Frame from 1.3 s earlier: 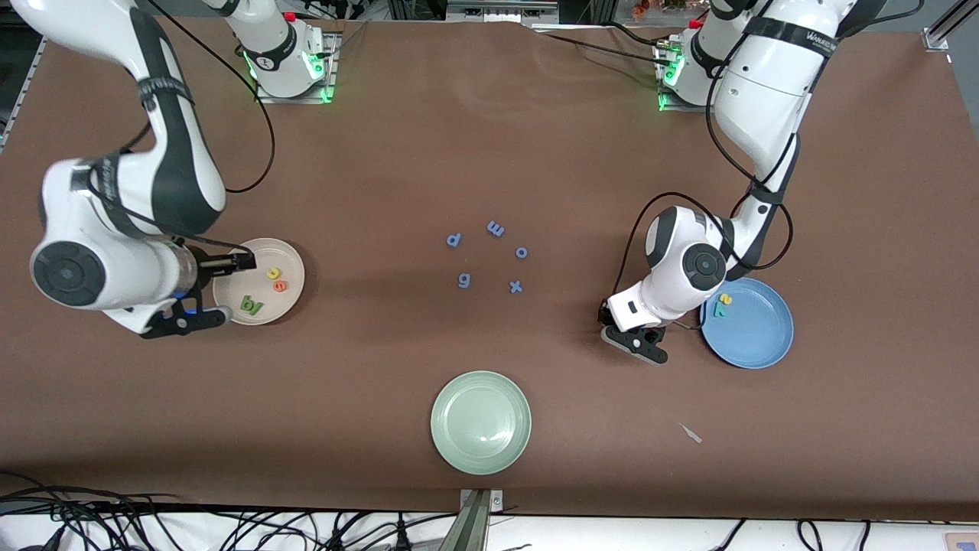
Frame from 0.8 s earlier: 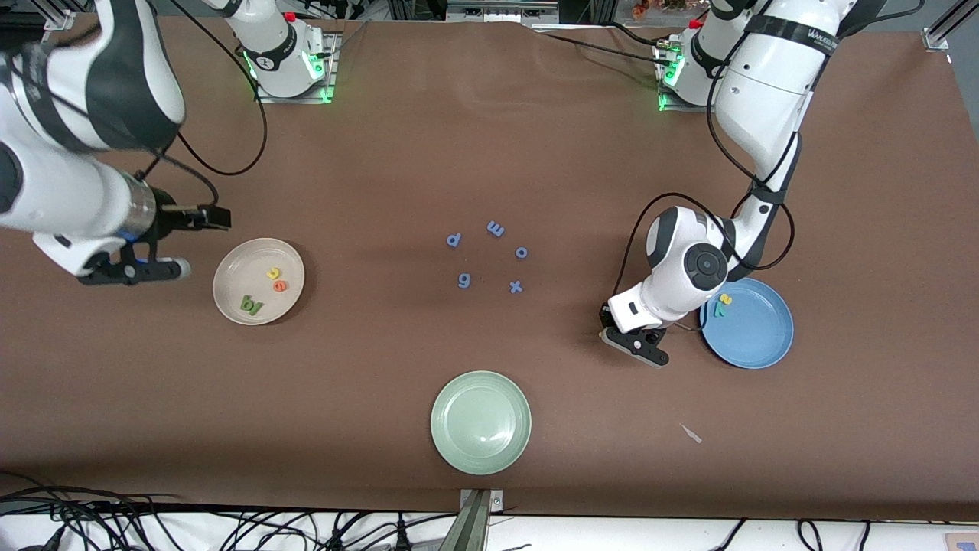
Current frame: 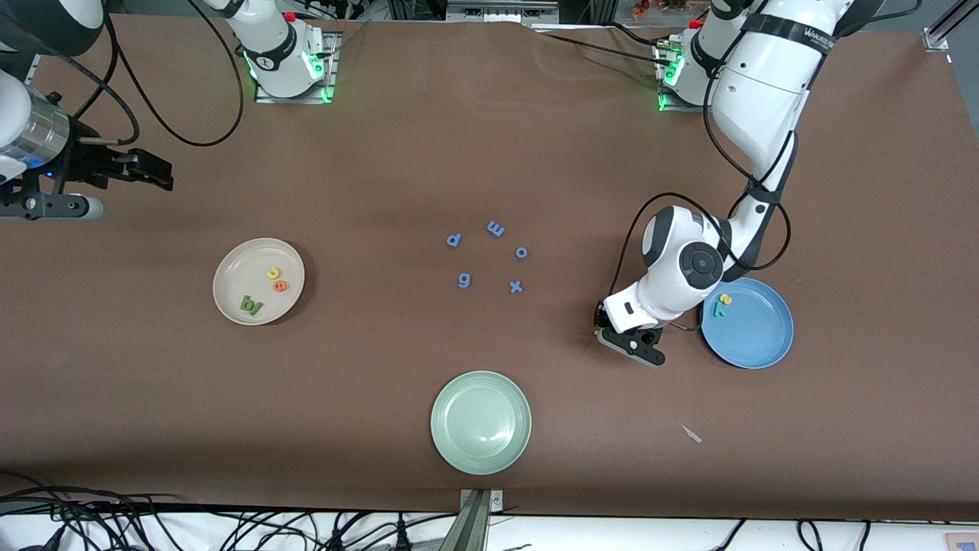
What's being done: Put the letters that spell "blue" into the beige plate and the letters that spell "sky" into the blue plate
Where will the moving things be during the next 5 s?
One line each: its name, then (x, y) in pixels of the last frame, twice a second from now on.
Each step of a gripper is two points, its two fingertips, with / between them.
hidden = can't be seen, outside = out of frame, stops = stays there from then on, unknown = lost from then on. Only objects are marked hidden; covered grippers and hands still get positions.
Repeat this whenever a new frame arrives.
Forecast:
yellow letter k: hidden hidden hidden hidden hidden hidden hidden (708, 323) (762, 309) hidden hidden
robot's left gripper: (599, 331)/(617, 340) (590, 330)/(610, 339) (585, 326)/(616, 341) (590, 326)/(620, 342) (597, 322)/(627, 338) (601, 325)/(621, 335) (607, 328)/(620, 335) (704, 317)/(718, 325) (757, 296)/(780, 309) (729, 291)/(767, 310) (788, 225)/(841, 245)

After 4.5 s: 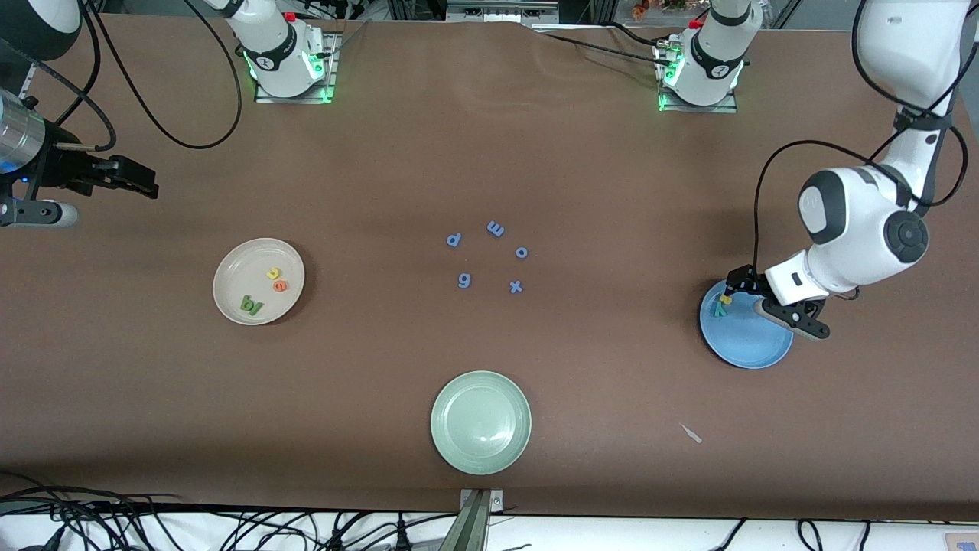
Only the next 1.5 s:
robot's left gripper: (729, 291)/(768, 310) (793, 217)/(847, 237) (840, 137)/(906, 141) (827, 177)/(888, 176)

